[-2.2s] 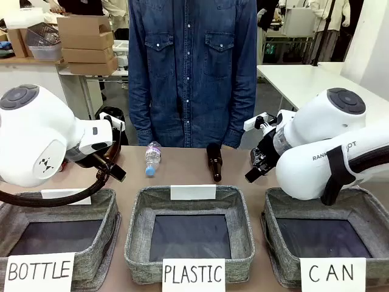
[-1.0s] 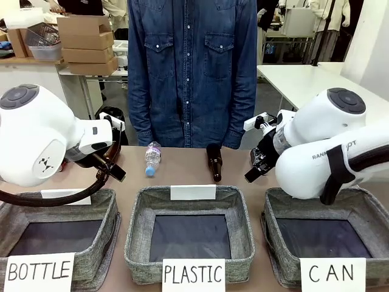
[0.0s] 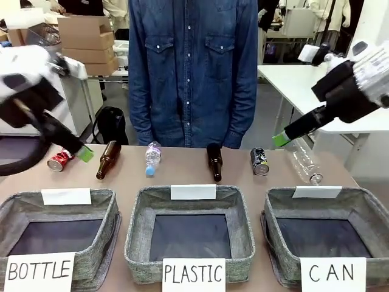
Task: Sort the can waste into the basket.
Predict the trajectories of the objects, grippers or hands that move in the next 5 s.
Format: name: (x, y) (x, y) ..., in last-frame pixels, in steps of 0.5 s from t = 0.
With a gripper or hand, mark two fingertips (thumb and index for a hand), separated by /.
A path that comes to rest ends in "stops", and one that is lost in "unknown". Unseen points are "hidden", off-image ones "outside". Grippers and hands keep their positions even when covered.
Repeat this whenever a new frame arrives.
large clear plastic bottle: (303, 160) (303, 160) (303, 160) (303, 160) (303, 160) (282, 133) (228, 64) (199, 32) (195, 134) (191, 231) (191, 232)
hand on the right: outside outside outside outside (283, 140)/(299, 146) (271, 133)/(290, 135) (230, 66)/(222, 77) (207, 36)/(185, 58) (198, 124)/(189, 146) (191, 194)/(195, 212) (207, 149)/(215, 157)
robot's left gripper: (88, 157)/(70, 141) (11, 137)/(20, 150) outside/(9, 131) outside/(5, 141) stops
robot's right gripper: (296, 132)/(277, 140) (340, 135)/(341, 109) (358, 128)/(366, 91) (358, 130)/(364, 95) (337, 130)/(329, 103) outside outside outside (362, 119)/(353, 99) (388, 125)/(386, 100) (373, 129)/(366, 106)

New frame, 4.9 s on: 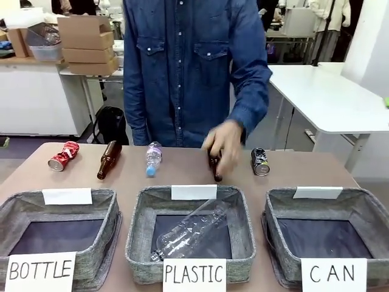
black drink can: (259, 161) (259, 161) (259, 161) (259, 161) (259, 161) (259, 161) (261, 161) (280, 164) (322, 173) (364, 182) (382, 179)
small water bottle with blue cap: (153, 159) (153, 159) (153, 159) (153, 159) (153, 159) (153, 158) (160, 137) (175, 94) (166, 138) (158, 182) (153, 220)
hand on the left: outside outside outside outside outside (154, 138)/(147, 147) (167, 130)/(160, 140) (175, 80)/(181, 106) (172, 125)/(174, 147) (169, 169)/(166, 188) (171, 200)/(164, 218)
hand on the right: (204, 149)/(213, 156) (222, 150)/(225, 158) outside outside outside outside outside outside outside outside outside
robot's right gripper: (387, 128)/(382, 103) (361, 125)/(351, 103) (292, 142)/(271, 132) (280, 159)/(259, 154) (269, 161)/(248, 158) (258, 164)/(253, 163) (258, 163)/(258, 163) (266, 163)/(258, 162) (289, 150)/(281, 147) (382, 175)/(381, 173) outside

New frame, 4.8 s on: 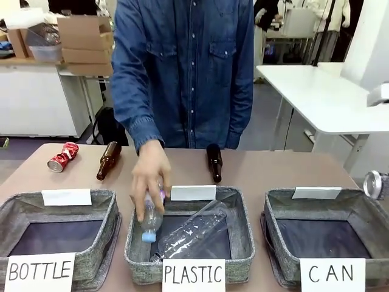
black drink can: (388, 187) (372, 167) (352, 172) (322, 238) (312, 239) stops
small water bottle with blue cap: (153, 209) (153, 236) stops
brown glass bottle: (215, 161) (215, 161) (215, 161) (215, 161) (215, 161) (215, 161) (215, 161) (215, 161) (203, 147) (186, 54) (185, 19)
hand on the left: (168, 196)/(162, 212) (176, 207)/(168, 226) (170, 147)/(166, 151) (151, 147)/(148, 154) outside outside outside outside (154, 150)/(150, 157) (163, 144)/(157, 150) (166, 62)/(169, 80)
hand on the right: outside outside outside outside outside outside outside (202, 145)/(212, 153) (197, 134)/(207, 146) (192, 55)/(181, 65) (193, 20)/(176, 29)
robot's left gripper: outside/(4, 142) outside/(4, 142) outside/(4, 142) outside/(4, 142) outside/(4, 142) outside/(4, 142) outside/(4, 142) outside/(4, 142) outside/(4, 142) outside/(8, 142) (53, 130)/(34, 142)
robot's right gripper: outside (369, 171)/(376, 176) (349, 171)/(355, 181) (351, 170)/(358, 183) (348, 162)/(355, 174) (325, 116)/(335, 88) (320, 109)/(329, 76) (322, 111)/(331, 79) stops

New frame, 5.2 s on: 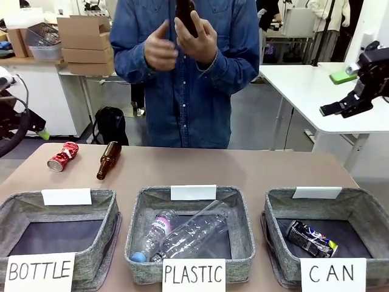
brown glass bottle: (187, 12) (184, 26) (113, 75) (51, 192) (51, 235) (38, 238) stops
brown glass bottle: (109, 159) (109, 159) (109, 159) (109, 159) (109, 159) (109, 159) (109, 159) (109, 159) (109, 159) (109, 159) (119, 156)
hand on the left: (167, 21)/(174, 46) (182, 25)/(194, 33) (112, 68)/(106, 75) (65, 191)/(41, 208) (77, 195)/(54, 209) (104, 135)/(85, 137) (144, 149)/(140, 156) (144, 149)/(140, 156) (150, 145)/(146, 153) (122, 148)/(106, 153) (129, 152)/(113, 158)
hand on the right: (193, 13)/(176, 20) (202, 38)/(185, 49) (208, 132)/(207, 141) (222, 147)/(227, 152) (220, 147)/(224, 153) (218, 148)/(222, 155) (213, 148)/(218, 155) (213, 148)/(218, 155) (212, 149)/(217, 156) (218, 150)/(222, 157) (219, 150)/(224, 157)
robot's left gripper: (46, 137)/(21, 141) (45, 138)/(17, 140) (25, 136)/outside outside outside outside outside (21, 136)/outside (56, 145)/(32, 142) (72, 158)/(50, 156) (65, 159)/(61, 159)

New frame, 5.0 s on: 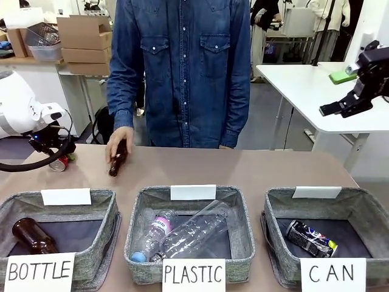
brown glass bottle: (119, 156) (150, 60) (153, 39) (112, 131) (70, 223) (67, 227) (64, 231) stops
crushed red can: (61, 157) (57, 156) (55, 156) hidden hidden hidden hidden (64, 115) (114, 145) (131, 150) (220, 176)
hand on the left: (129, 152)/(113, 158) (147, 59)/(148, 59) (145, 37)/(152, 38) (113, 122)/(111, 134) (81, 207)/(70, 231) (86, 184)/(70, 199) (99, 159)/(82, 167) (136, 133)/(133, 141) (142, 147)/(138, 154) (143, 147)/(139, 154) outside
hand on the right: (219, 150)/(224, 157) (219, 151)/(224, 157) (219, 151)/(223, 157) (219, 150)/(223, 157) (218, 150)/(222, 156) (216, 150)/(220, 157) (213, 151)/(218, 158) (208, 151)/(212, 158) (207, 150)/(212, 156) (210, 150)/(214, 157) outside
robot's left gripper: (65, 159)/(61, 159) (61, 158)/(57, 158) (61, 155)/(52, 155) (17, 131)/(8, 132) outside outside outside (79, 108)/(81, 113) (138, 152)/(135, 151) (131, 144)/(130, 145) (248, 190)/(249, 177)
robot's right gripper: (322, 111)/(331, 79) (322, 111)/(331, 79) (322, 111)/(331, 79) (322, 111)/(331, 79) (322, 111)/(331, 79) (322, 111)/(331, 79) (322, 111)/(331, 79) (322, 111)/(331, 79) (322, 111)/(331, 79) (322, 111)/(331, 80) outside

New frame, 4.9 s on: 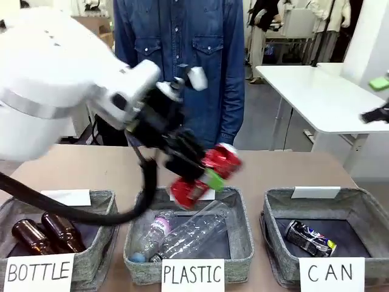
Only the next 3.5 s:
crushed red can: (205, 176) (277, 176) (320, 174) (326, 193) (330, 225) (334, 228) stops
robot's left gripper: (219, 181)/(220, 171) (303, 189)/(307, 175) (332, 189)/(337, 177) (330, 186)/(336, 167) (327, 186)/(336, 161) (320, 180)/(326, 154) (243, 140)/(246, 130) (117, 127)/(124, 144)
robot's right gripper: (365, 119)/(374, 86) outside outside outside outside outside outside (264, 139)/(270, 105)

